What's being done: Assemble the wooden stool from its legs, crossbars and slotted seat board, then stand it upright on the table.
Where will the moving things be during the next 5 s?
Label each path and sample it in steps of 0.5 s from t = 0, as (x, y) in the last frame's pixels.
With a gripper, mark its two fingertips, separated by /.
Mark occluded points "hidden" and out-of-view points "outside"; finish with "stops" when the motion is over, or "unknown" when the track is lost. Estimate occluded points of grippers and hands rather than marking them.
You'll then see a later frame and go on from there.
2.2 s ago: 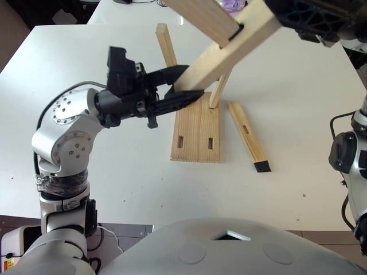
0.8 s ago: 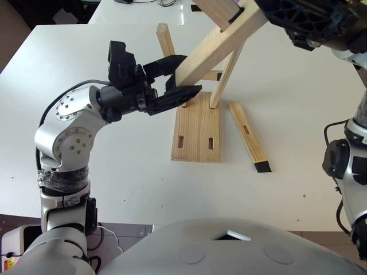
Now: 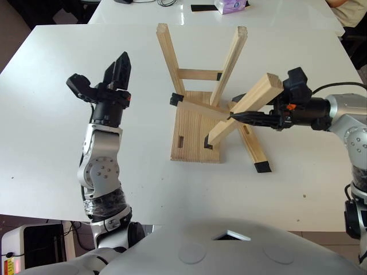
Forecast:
wooden leg with crossbar: (234, 109) (230, 115) (234, 113) (233, 115) (225, 121) (218, 122) (220, 117) (224, 112) (224, 112) (223, 112) (220, 113)
slotted wooden leg: (249, 136) (249, 136) (249, 136) (249, 136) (249, 136) (249, 136) (249, 136) (249, 136) (248, 136) (245, 134) (244, 130)
left gripper: (126, 52)/(115, 62) (123, 61)/(113, 71) (128, 65)/(117, 75) (131, 66)/(119, 75) (136, 70)/(124, 78) (141, 72)/(128, 80) (134, 79)/(122, 88) (126, 88)/(114, 97) (125, 97)/(112, 106) (129, 98)/(116, 106) (111, 64)/(99, 74)
right gripper: (231, 116)/(232, 99) (227, 122)/(228, 105) (232, 120)/(233, 103) (232, 122)/(233, 105) (224, 129)/(224, 111) (216, 132)/(215, 114) (228, 134)/(232, 118) (242, 136)/(251, 123) (241, 140)/(254, 131) (245, 149)/(259, 139) (265, 94)/(278, 81)

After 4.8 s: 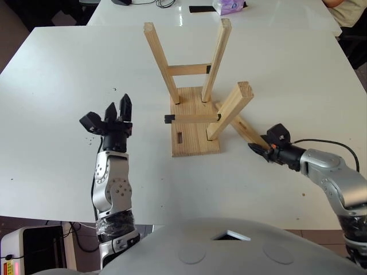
wooden leg with crossbar: (219, 113) (221, 113) (221, 113) (221, 113) (221, 113) (221, 113) (221, 113) (220, 113) (222, 114) (227, 115) (230, 116)
slotted wooden leg: (244, 130) hidden (262, 14) (238, 22) (215, 31) (202, 30) (147, 28) (127, 72) (139, 107) (145, 119) (151, 128)
left gripper: (126, 93)/(113, 102) (87, 19)/(77, 33) (175, 0)/(153, 0) (196, 6)/(170, 1) (217, 13)/(187, 2) (222, 10)/(191, 1) (164, 12)/(142, 4) (140, 65)/(128, 53) (152, 106)/(144, 91) (158, 121)/(151, 104) (163, 133)/(158, 114)
right gripper: (248, 144)/(260, 136) (292, 18)/(304, 0) (252, 3)/(265, 0) (248, 38)/(254, 24) (243, 74)/(244, 47) (241, 79)/(236, 48) (262, 46)/(262, 19) (275, 28)/(281, 8) stops

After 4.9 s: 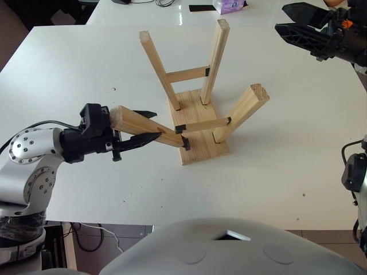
wooden stool seat with two legs: (194, 104) (193, 102) (192, 102) (191, 102) (190, 100) (191, 96) (193, 94) stops
wooden leg with crossbar: (230, 116) (229, 114) (227, 114) (222, 117) (218, 114) (223, 107) (227, 103) (227, 103) (227, 103) (226, 104) (224, 105)
slotted wooden leg: (150, 128) (152, 127) (153, 125) (152, 123) (151, 117) (155, 112) (157, 111) (158, 111) (160, 112) stops
left gripper: (162, 133)/(157, 114) (165, 133)/(159, 113) (166, 132)/(162, 113) (165, 130)/(164, 111) (164, 124)/(164, 106) (169, 119)/(167, 100) (170, 117)/(167, 98) (171, 118)/(168, 100) (173, 120)/(171, 102) stops
right gripper: (275, 26)/(282, 7) (273, 27)/(281, 9) (270, 30)/(278, 12) (260, 45)/(270, 25) (253, 52)/(265, 30) (262, 22)/(274, 13) (290, 0)/(298, 0) (289, 20)/(294, 19) (265, 53)/(268, 51) (264, 44)/(266, 43) (278, 7)/(281, 7)

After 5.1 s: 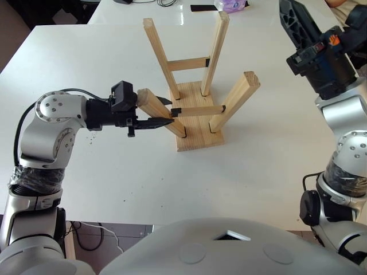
wooden stool seat with two legs: (194, 93) (195, 91) (197, 90) (197, 89) (198, 88) (199, 86) (201, 85) (201, 86) (198, 89) stops
wooden leg with crossbar: (224, 105) (227, 101) (230, 98) (230, 98) (231, 96) (232, 95) (233, 95) (230, 97) (225, 100) (224, 103) (218, 106)
slotted wooden leg: (162, 113) (166, 110) (169, 108) (170, 107) (170, 105) (172, 104) (175, 102) (172, 105) (165, 110) (165, 107) (160, 100)
left gripper: (174, 120)/(172, 103) (179, 117)/(176, 100) (183, 114)/(180, 97) (184, 113)/(181, 96) (186, 111)/(182, 94) (188, 110)/(185, 93) (189, 109)/(187, 92) (184, 112)/(183, 96) (178, 119)/(175, 102) (181, 113)/(176, 94) (165, 87)/(153, 71)
right gripper: (281, 0)/(284, 0) (231, 25)/(234, 24) (191, 54)/(193, 52) (189, 95)/(192, 93) (188, 100)/(190, 98) (190, 72)/(192, 70) (222, 46)/(225, 44) (257, 71)/(259, 69) (239, 84)/(242, 81) (232, 99)/(235, 97) (236, 100)/(239, 97)

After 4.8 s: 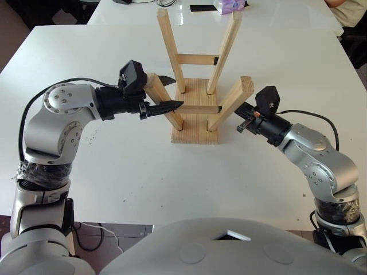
wooden leg with crossbar: (220, 105) (214, 106) (212, 105) (216, 106) (224, 105) (228, 105) (226, 106) stops
slotted wooden leg: (163, 101) (156, 99) (154, 97) (158, 98) (167, 103) (171, 106) (168, 106) stops
left gripper: (184, 103)/(176, 81) (137, 64)/(119, 54) (127, 58)/(112, 56) (146, 78)/(142, 77) (119, 74)/(115, 75) (99, 56)/(94, 57) (97, 30)/(90, 31) (95, 5)/(87, 5) (127, 17)/(121, 17) (168, 37)/(165, 38) (172, 100)/(169, 100)
right gripper: (229, 104)/(232, 101) (246, 93)/(249, 91) (246, 85)/(249, 83) (248, 80)/(251, 78) (269, 78)/(272, 76) (268, 61)/(272, 60) (252, 33)/(256, 33) (236, 6)/(240, 5) (231, 17)/(236, 16) (231, 38)/(234, 36) (227, 71)/(229, 69)

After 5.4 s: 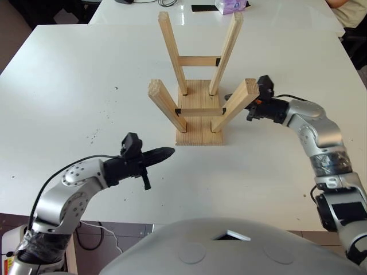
wooden stool seat with two legs: (199, 92) (204, 97) (208, 102) (211, 111) (212, 123) (213, 128) (214, 129) (214, 131) (215, 130) (216, 126) (218, 121)
wooden leg with crossbar: (224, 107) (203, 113) (182, 118) (166, 124) (154, 130) (150, 133) (151, 134) (152, 134) (152, 134) (154, 122) (157, 105)
slotted wooden leg: (167, 105) (159, 97) (151, 88) (151, 85) (157, 86) (161, 87) (162, 87) (164, 88) (164, 87) (167, 86) (169, 84)
left gripper: (175, 151)/(173, 149) (168, 140)/(167, 138) (162, 129)/(160, 127) (164, 127)/(154, 123) (171, 131)/(147, 123) (168, 138)/(145, 131) (158, 148)/(145, 143) (147, 157)/(146, 155) (153, 156)/(151, 154) (154, 152)/(152, 150) (152, 151)/(150, 149)
right gripper: (224, 97)/(226, 95) (230, 109)/(232, 107) (236, 121)/(238, 118) (232, 131)/(235, 130) (222, 142)/(226, 140) (223, 150)/(227, 148) (232, 157)/(234, 155) (241, 164)/(242, 162) (241, 165)/(242, 163) (245, 164)/(246, 161) (249, 159)/(251, 157)

